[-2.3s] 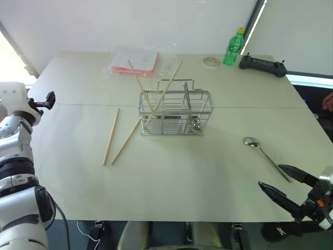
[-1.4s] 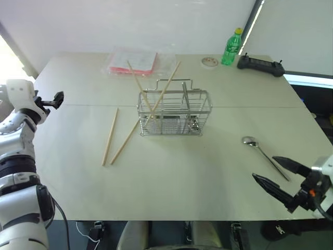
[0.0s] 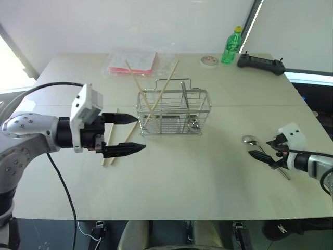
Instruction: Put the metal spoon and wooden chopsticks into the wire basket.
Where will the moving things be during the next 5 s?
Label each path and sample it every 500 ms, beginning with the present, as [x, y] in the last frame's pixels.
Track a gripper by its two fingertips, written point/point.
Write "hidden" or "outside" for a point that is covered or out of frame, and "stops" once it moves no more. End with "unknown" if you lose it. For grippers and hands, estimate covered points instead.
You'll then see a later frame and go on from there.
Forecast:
metal spoon: [264, 156] [263, 158] [253, 128] [219, 77] [198, 65] [191, 82] [177, 105] [175, 106] [180, 106] stops
wooden chopstick: [111, 136] [111, 136] [109, 137] [106, 137] [103, 139] [101, 140] [101, 140] [101, 140] [104, 137] stops
wooden chopstick: [128, 137] [128, 137] [126, 138] [123, 138] [121, 139] [119, 140] [119, 140] [119, 140] [123, 138] stops
left gripper: [139, 120]/[146, 146] [142, 121]/[148, 148] [143, 111]/[150, 138] [142, 95]/[151, 120] [140, 90]/[151, 115] [139, 88]/[149, 113] [138, 85]/[148, 110] [116, 73]/[129, 94] [99, 90]/[101, 96] [114, 106]/[113, 109] [120, 110]/[120, 114]
right gripper: [266, 143]/[248, 152] [259, 147]/[250, 151] [247, 117]/[245, 119] [217, 64]/[215, 66] [198, 51]/[195, 53] [191, 61]/[188, 63] [208, 69]/[186, 73] [236, 79]/[225, 107] [224, 110]/[214, 137] [222, 114]/[209, 139] [220, 125]/[209, 150]

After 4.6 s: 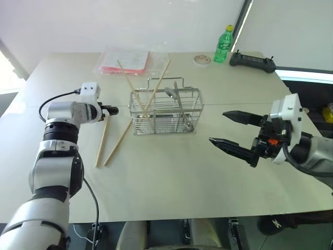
wooden chopstick: [105, 137] [105, 137] [108, 137] [93, 120] [95, 48] [130, 35] [148, 58] [157, 89] [161, 95] stops
left gripper: [118, 109]/[118, 113] [121, 110]/[121, 114] [118, 113]/[118, 115] [98, 95]/[98, 97] outside [134, 0]/[135, 0] [147, 22]/[152, 23] [141, 7]/[146, 9] [122, 62]/[123, 65] [132, 99]/[133, 104] [141, 111]/[141, 117]
right gripper: [222, 114]/[209, 139] [220, 128]/[209, 153] [220, 131]/[210, 157] [221, 131]/[211, 158] [218, 131]/[209, 157] [220, 131]/[209, 156] [222, 130]/[211, 154] [223, 127]/[211, 151] [222, 129]/[211, 153] [220, 133]/[210, 157] [219, 133]/[208, 157]

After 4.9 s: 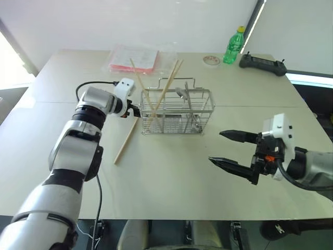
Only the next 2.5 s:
wooden chopstick: [129, 136] [129, 136] [117, 131] [130, 101] [142, 72] [155, 87]
left gripper: [141, 110]/[142, 117] [141, 114]/[141, 117] [131, 110]/[131, 113] [139, 69]/[141, 70] [147, 27]/[150, 28] [151, 16]/[165, 17]
right gripper: [219, 133]/[208, 158] [220, 131]/[208, 154] [220, 128]/[208, 152] stops

